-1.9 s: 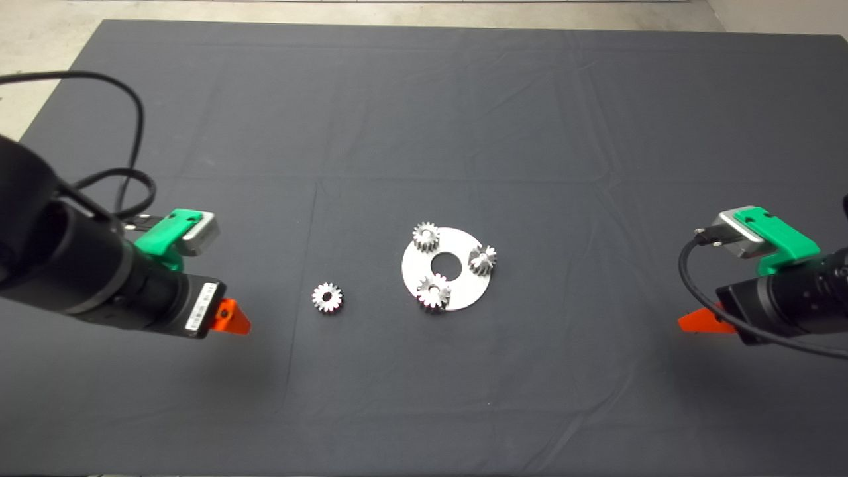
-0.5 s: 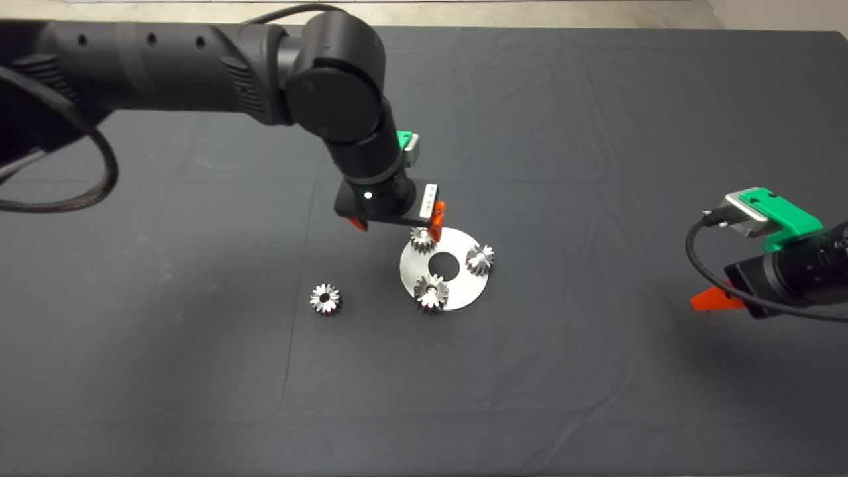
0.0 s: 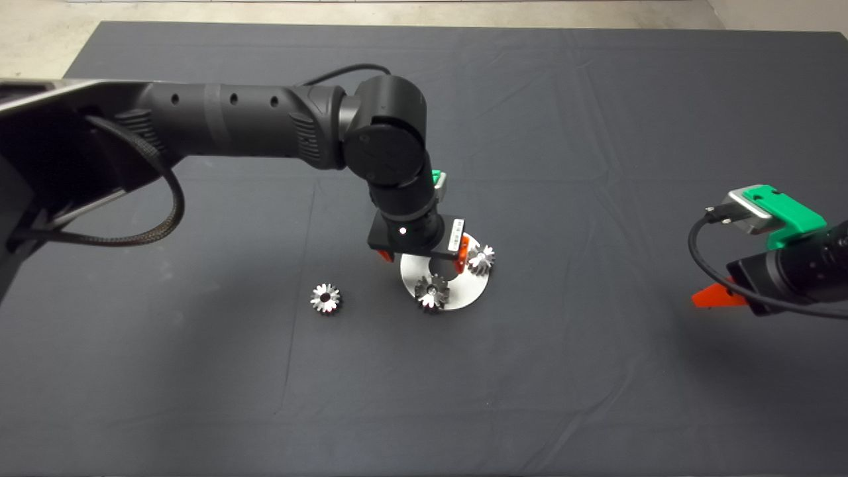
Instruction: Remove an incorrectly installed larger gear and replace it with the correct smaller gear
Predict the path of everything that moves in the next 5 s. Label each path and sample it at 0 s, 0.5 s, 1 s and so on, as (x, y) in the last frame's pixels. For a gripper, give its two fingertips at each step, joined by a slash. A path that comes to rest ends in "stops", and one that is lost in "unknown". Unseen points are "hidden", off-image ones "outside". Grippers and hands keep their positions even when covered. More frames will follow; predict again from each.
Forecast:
robot's left gripper: (401, 262)/(458, 267) (384, 264)/(440, 272) (411, 290)/(469, 299) (410, 285)/(465, 293) (409, 284)/(465, 291) (408, 292)/(462, 300) (407, 286)/(456, 293) (407, 287)/(452, 293) (411, 289)/(449, 294) stops

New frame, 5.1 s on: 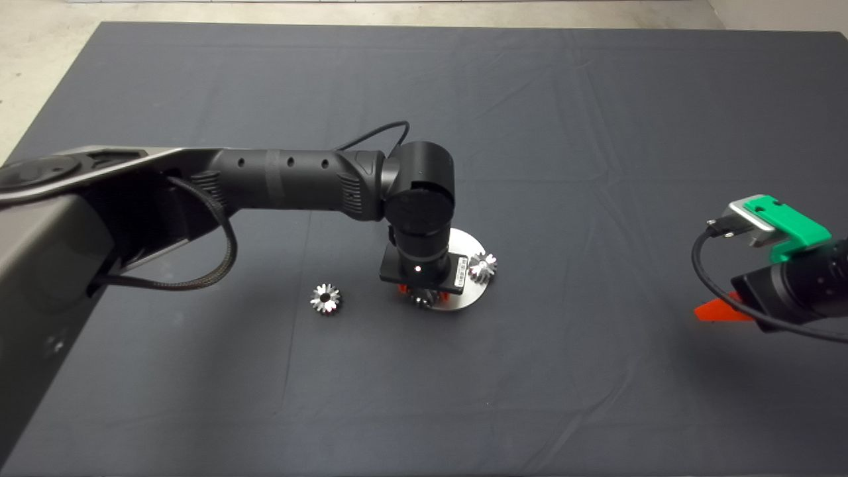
larger silver gear: (425, 290) (425, 290) (425, 278) (425, 262) (383, 240) (354, 242) (355, 256) (356, 255) (364, 255) stops
robot's left gripper: (416, 291)/(443, 295) (417, 291)/(441, 295) (418, 285)/(441, 289) (423, 259)/(446, 263) (380, 245)/(402, 248) (353, 225)/(374, 227) (348, 254)/(368, 256) (349, 250)/(370, 254) (361, 247)/(388, 253) (358, 247)/(388, 254) (326, 259)/(366, 267)
robot's right gripper: (704, 313)/(748, 299) (704, 315)/(748, 301) (704, 316)/(747, 302) (703, 316)/(746, 301) (702, 316)/(745, 301) (696, 316)/(738, 301) (688, 316)/(729, 299) (683, 317)/(723, 300) stops

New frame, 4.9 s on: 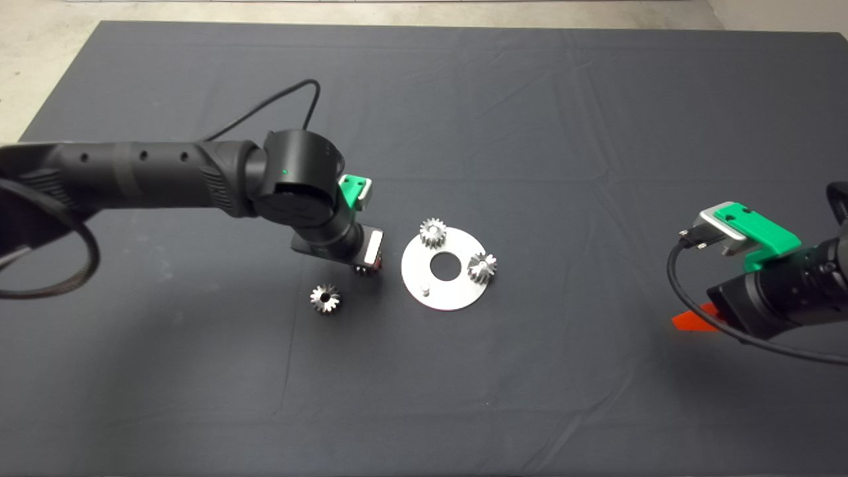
robot's left gripper: (332, 256)/(371, 263) (290, 280)/(337, 289) (271, 296)/(323, 306) (283, 284)/(332, 294) (289, 309)/(337, 319) (302, 306)/(349, 313) (315, 301)/(361, 309) (312, 299)/(354, 306) (315, 298)/(349, 303) (319, 299)/(345, 302) (321, 299)/(341, 302)

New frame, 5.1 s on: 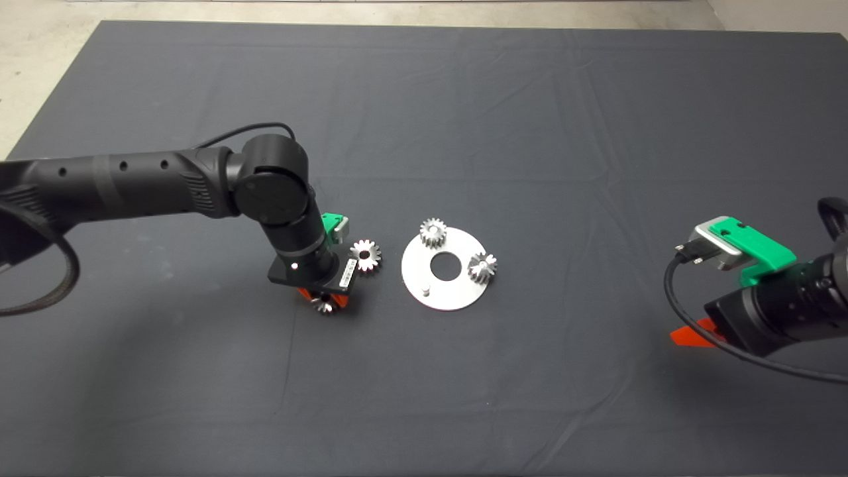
small silver gear: (325, 299) (325, 294) (333, 261) (376, 265) (389, 265) (401, 268) (408, 302) (407, 293) (408, 284) (415, 288) (417, 278)
robot's left gripper: (321, 299)/(341, 302) (319, 300)/(336, 302) (328, 252)/(344, 256) (371, 261)/(386, 265) (379, 258)/(392, 262) (399, 264)/(412, 268) (407, 299)/(419, 303) (407, 291)/(419, 295) (407, 281)/(419, 285) (414, 287)/(426, 291) (416, 275)/(428, 279)

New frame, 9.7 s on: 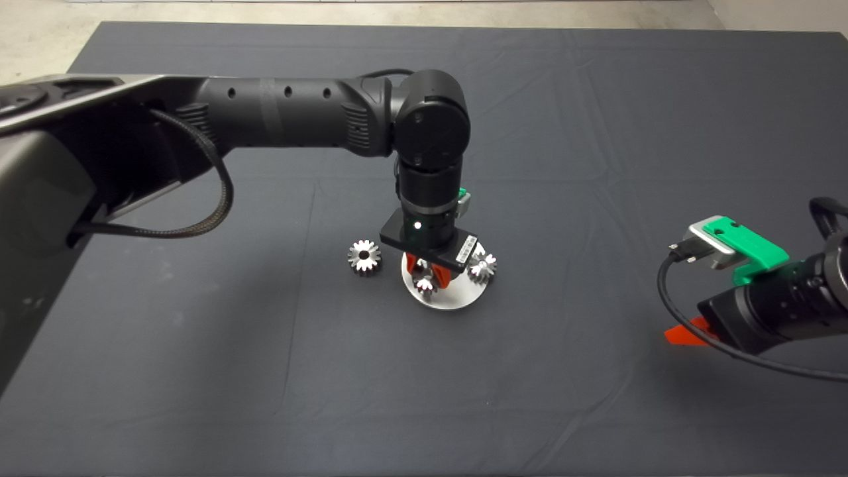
small silver gear: (425, 280) (424, 279) (422, 281) (421, 283) (421, 285) (421, 289) (422, 286) (423, 284) (424, 281) (414, 274) (404, 267)
robot's left gripper: (426, 276)/(437, 281) (424, 273)/(435, 277) (422, 281)/(433, 285) (421, 281)/(432, 286) (421, 287)/(432, 291) (421, 286)/(432, 290) (421, 279)/(432, 283) (423, 276)/(434, 280) (421, 273)/(433, 275) (409, 265)/(421, 267) (404, 261)/(416, 262)

